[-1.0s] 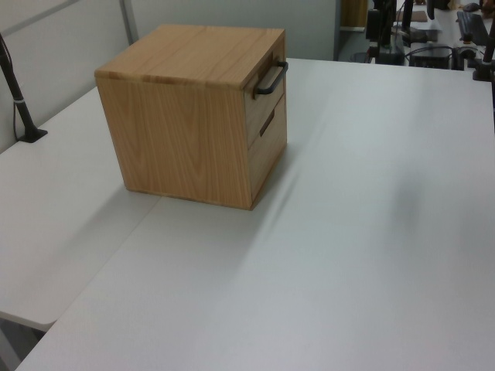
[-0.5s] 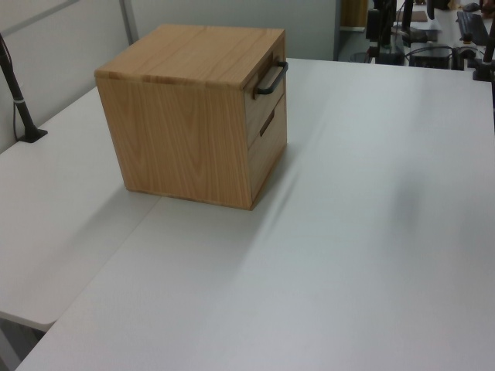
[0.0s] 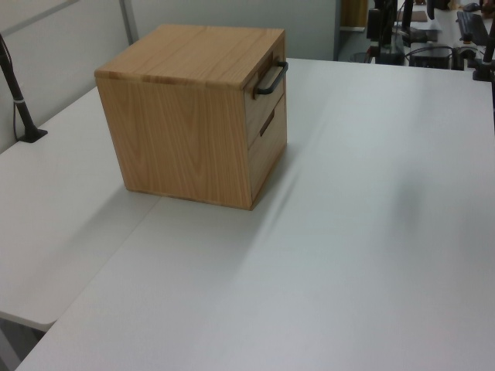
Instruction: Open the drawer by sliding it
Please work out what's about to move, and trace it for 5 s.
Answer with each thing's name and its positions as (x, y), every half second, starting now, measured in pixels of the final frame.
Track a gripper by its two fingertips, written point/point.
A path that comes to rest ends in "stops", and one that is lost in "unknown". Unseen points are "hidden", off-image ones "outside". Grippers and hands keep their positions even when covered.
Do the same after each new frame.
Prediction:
gripper: (385, 45)/(375, 57) (386, 42)/(376, 54) (387, 37)/(376, 49) (386, 38)/(375, 50) (385, 39)/(374, 51) (375, 44)/(364, 56) (337, 53)/(323, 64) (326, 62)/(293, 59) (310, 68)/(278, 55) (285, 87)/(269, 80) (277, 87)/(272, 84)

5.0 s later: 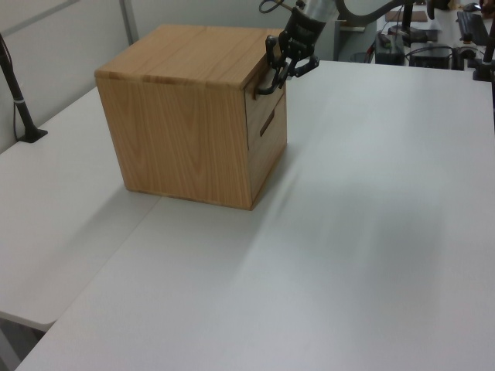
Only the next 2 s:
wooden drawer with black handle: (211, 91) (228, 93) (278, 96) (302, 99) (307, 99)
gripper: (277, 87)/(272, 84) (295, 88)/(289, 86) (356, 93)/(350, 92) (384, 97)/(378, 96) (395, 92)/(380, 90)

